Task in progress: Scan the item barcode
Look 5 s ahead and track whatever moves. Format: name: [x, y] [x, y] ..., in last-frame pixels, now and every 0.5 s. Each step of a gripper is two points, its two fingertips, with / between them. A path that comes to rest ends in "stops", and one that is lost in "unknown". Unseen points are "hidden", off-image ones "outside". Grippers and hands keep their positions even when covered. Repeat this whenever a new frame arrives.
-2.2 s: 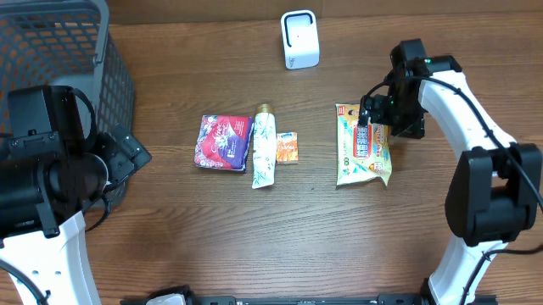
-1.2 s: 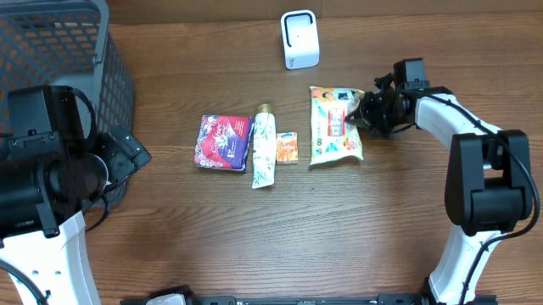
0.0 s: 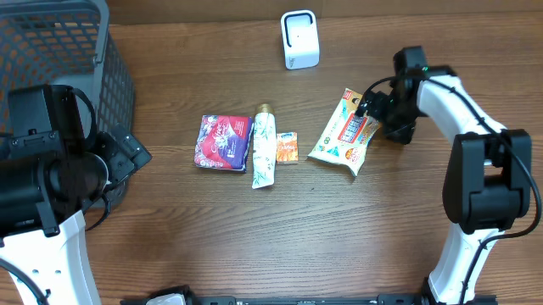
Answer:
yellow wipes pack: [347, 132] [340, 129] [330, 75] [307, 24] [299, 17] [303, 24] [383, 58] [474, 96] [540, 125] hidden hidden
robot's right gripper: [353, 119]/[385, 138] [347, 128]/[348, 129] [336, 82]/[337, 83] [333, 5]/[333, 6] [313, 19]/[314, 19] [320, 11]/[321, 11] [431, 6]/[432, 7] outside outside outside outside

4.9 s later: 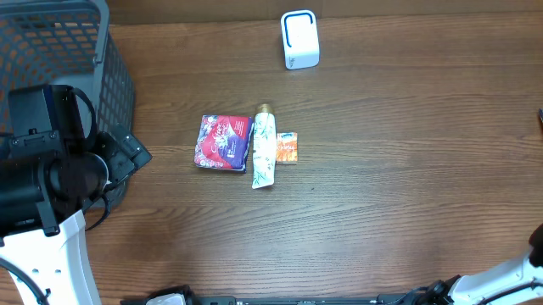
yellow wipes pack: hidden [541, 137] [541, 144] [540, 151] [540, 145] [541, 140] stops
small orange packet: [287, 147] [287, 147] [287, 147] [287, 147] [287, 147] [287, 147] [287, 147] [287, 147] [287, 147] [293, 148] [309, 151]
robot's right gripper: outside outside outside outside outside outside [452, 69]/[466, 99] [310, 114]/[342, 124] [282, 144]/[301, 147] [296, 153]/[307, 155] [314, 148]/[335, 151]

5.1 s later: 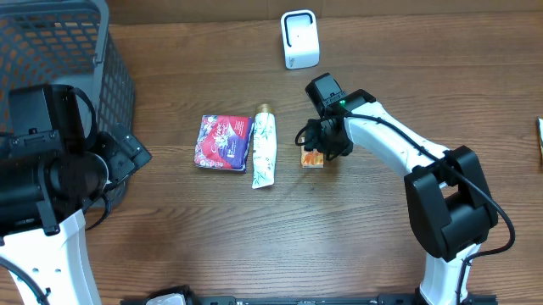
small orange packet: [312, 152] [312, 152] [322, 155] [320, 139] [318, 123] [318, 123] [341, 142] [330, 100] [318, 57] [307, 14] [309, 12]
robot's right gripper: [311, 147]/[331, 149] [313, 152]/[320, 153] [327, 154]/[328, 154] [326, 135]/[326, 136] [321, 125]/[321, 125] [321, 124]/[321, 124] [347, 141]/[347, 141] [337, 64]/[337, 64] [317, 8]/[317, 8] [307, 20]/[307, 20] [315, 14]/[315, 14]

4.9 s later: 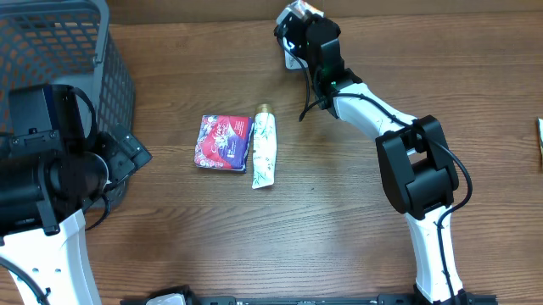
robot's right gripper: [310, 16]/[310, 16] [380, 17]/[380, 17] outside outside outside outside outside outside [351, 79]/[378, 88] [262, 134]/[290, 124] [244, 151]/[270, 140]

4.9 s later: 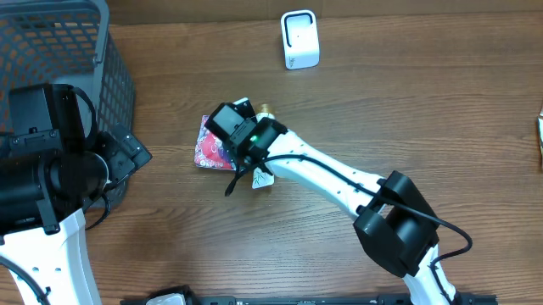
white tube with gold cap: [264, 147] [264, 147] [277, 144] [286, 139] [291, 133] [293, 130] [308, 109] [311, 100] [311, 97] [311, 95] [314, 65]
robot's right gripper: [242, 151]/[269, 139] [251, 156]/[275, 145] [274, 144]/[288, 139] [289, 139]/[296, 137] [293, 129]/[294, 129] [295, 135]/[297, 135] [304, 109]/[304, 109] [309, 99]/[309, 100] [312, 110]/[312, 111] [305, 112]/[306, 113] [320, 63]/[321, 63]

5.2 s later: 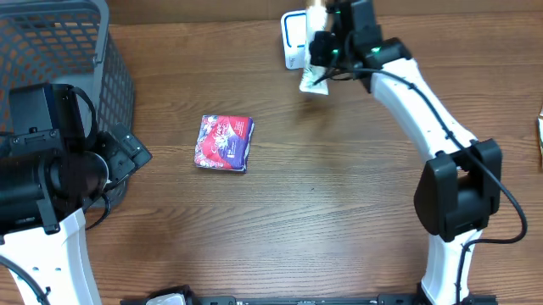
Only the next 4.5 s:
white tube with gold cap: [316, 46] [306, 47] [318, 48] [368, 51] [528, 58] hidden hidden [536, 106] hidden [536, 106]
robot's right gripper: [312, 46]/[314, 46] [304, 48]/[306, 48] [301, 51]/[303, 51] [363, 31]/[364, 32] outside outside outside outside [362, 53]/[381, 66] [247, 126]/[276, 127]

